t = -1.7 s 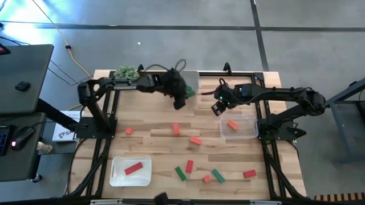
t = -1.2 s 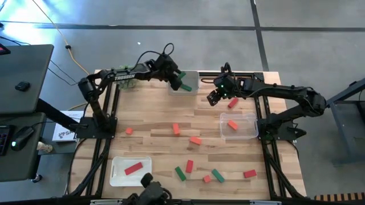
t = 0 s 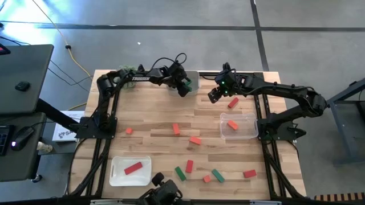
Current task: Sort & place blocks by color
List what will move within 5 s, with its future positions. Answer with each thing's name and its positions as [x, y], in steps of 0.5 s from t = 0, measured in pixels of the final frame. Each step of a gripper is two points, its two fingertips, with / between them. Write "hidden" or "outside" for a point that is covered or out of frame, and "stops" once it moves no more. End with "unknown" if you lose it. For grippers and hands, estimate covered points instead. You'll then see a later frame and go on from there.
robot's left gripper: [183, 85]/[185, 87] [183, 84]/[185, 87] [186, 77]/[189, 81] [182, 71]/[185, 76] [170, 70]/[172, 76] [160, 83]/[163, 89] [154, 92]/[159, 96] [152, 95]/[158, 99] stops
robot's right gripper: [211, 92]/[217, 89] [211, 93]/[217, 89] [210, 96]/[215, 93] [206, 108]/[210, 104] [202, 117]/[205, 113] [194, 121]/[196, 112] [191, 125]/[189, 114] [191, 130]/[187, 120] [192, 145]/[185, 136] [196, 156]/[188, 150] [195, 163]/[186, 158]

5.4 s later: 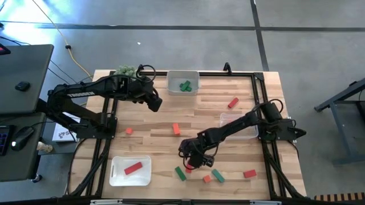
red block: [189, 166] [189, 166] [189, 165] [184, 151] [181, 130] [181, 113] [178, 96] [178, 85] [179, 81] stops
robot's left gripper: [152, 95]/[157, 99] [152, 95]/[157, 99] [152, 95]/[157, 99] [153, 101]/[158, 104] [154, 104]/[159, 108] [152, 96]/[158, 100] [154, 92]/[159, 96] [164, 83]/[168, 86] [174, 82]/[178, 85] [177, 79]/[181, 82] [177, 79]/[179, 81]
robot's right gripper: [195, 165]/[187, 160] [195, 165]/[187, 161] [193, 164]/[189, 162] [188, 149]/[185, 146] [184, 129]/[183, 125] [185, 112]/[184, 108] [181, 98]/[182, 94] [181, 85]/[183, 81] stops

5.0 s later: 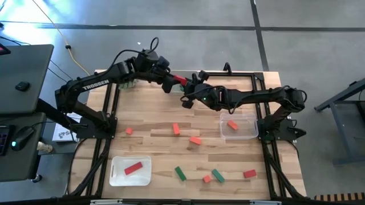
red block: [179, 80] [169, 95] [159, 109] [148, 128] [139, 151] [139, 164] hidden hidden hidden hidden [142, 172]
robot's left gripper: [177, 79]/[179, 81] [174, 83]/[176, 86] [160, 102]/[161, 105] [145, 126]/[147, 130] [135, 149]/[137, 152] [130, 165]/[132, 169] [135, 171]/[138, 174] [137, 172]/[140, 176] [139, 169]/[143, 175] [136, 168]/[140, 175] [132, 139]/[137, 146]
robot's right gripper: [182, 84]/[185, 80] [184, 86]/[190, 78] [187, 84]/[194, 75] [182, 89]/[187, 79] [180, 91]/[184, 81] [180, 91]/[185, 81] [182, 93]/[186, 83] [184, 94]/[188, 84] [184, 94]/[188, 84] [183, 96]/[187, 86] [181, 102]/[185, 93]

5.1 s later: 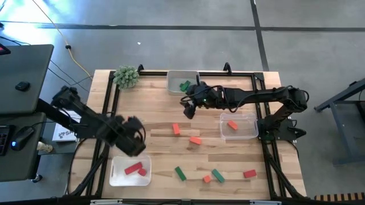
robot's left gripper: [134, 132]/[139, 138] [135, 100]/[140, 107] [130, 83]/[135, 90] [132, 76]/[136, 83] [136, 79]/[139, 86] [138, 84]/[142, 89] [144, 80]/[148, 86] [149, 78]/[153, 84] [150, 74]/[154, 80] [150, 74]/[154, 80] [152, 77]/[157, 82]
robot's right gripper: [180, 102]/[185, 94] [176, 95]/[183, 89] [173, 86]/[180, 81] [168, 88]/[177, 83] [168, 106]/[177, 104] [169, 116]/[178, 113] [170, 125]/[179, 122] [173, 131]/[181, 128] [177, 132]/[180, 131] [184, 125]/[187, 123] [198, 112]/[201, 110]

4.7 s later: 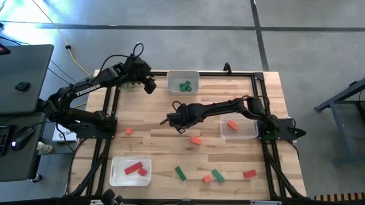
robot's left gripper: [150, 75]/[155, 80] [155, 79]/[159, 83] [160, 84]/[164, 90] [166, 87]/[169, 93] [171, 93]/[174, 100] [168, 105]/[171, 111] [156, 112]/[160, 118] [156, 117]/[160, 123] [168, 121]/[170, 128] [173, 118]/[173, 126] [174, 121]/[172, 131]
robot's right gripper: [189, 120]/[192, 118] [204, 107]/[206, 105] [219, 107]/[222, 105] [233, 116]/[236, 114] [235, 127]/[239, 125] [236, 128]/[240, 126] [236, 128]/[240, 124] [233, 126]/[238, 121] [228, 123]/[234, 119] [220, 116]/[227, 113] [219, 112]/[227, 111]

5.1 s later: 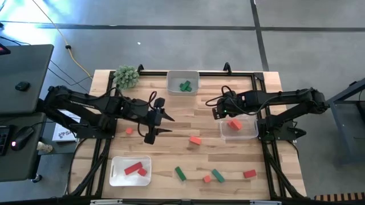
green block: [180, 174] [180, 174] [180, 174] [180, 174] [180, 174] [180, 174] [181, 172] [185, 155] [189, 138] [188, 104] [181, 79]
robot's left gripper: [175, 122]/[172, 131] [180, 144]/[176, 153] [183, 159]/[178, 166] [184, 164]/[179, 170] [183, 170]/[177, 176] [183, 170]/[177, 176] [180, 172]/[177, 174] [181, 165]/[179, 167] [188, 136]/[187, 139] [186, 101]/[187, 104] [179, 78]/[180, 80]
robot's right gripper: [219, 112]/[227, 111] [219, 111]/[226, 110] [218, 111]/[226, 109] [218, 109]/[226, 108] [218, 109]/[225, 108] [217, 109]/[224, 108] [217, 109]/[224, 108] [217, 109]/[224, 108] [218, 109]/[225, 107] [218, 110]/[225, 107] [217, 107]/[224, 104]

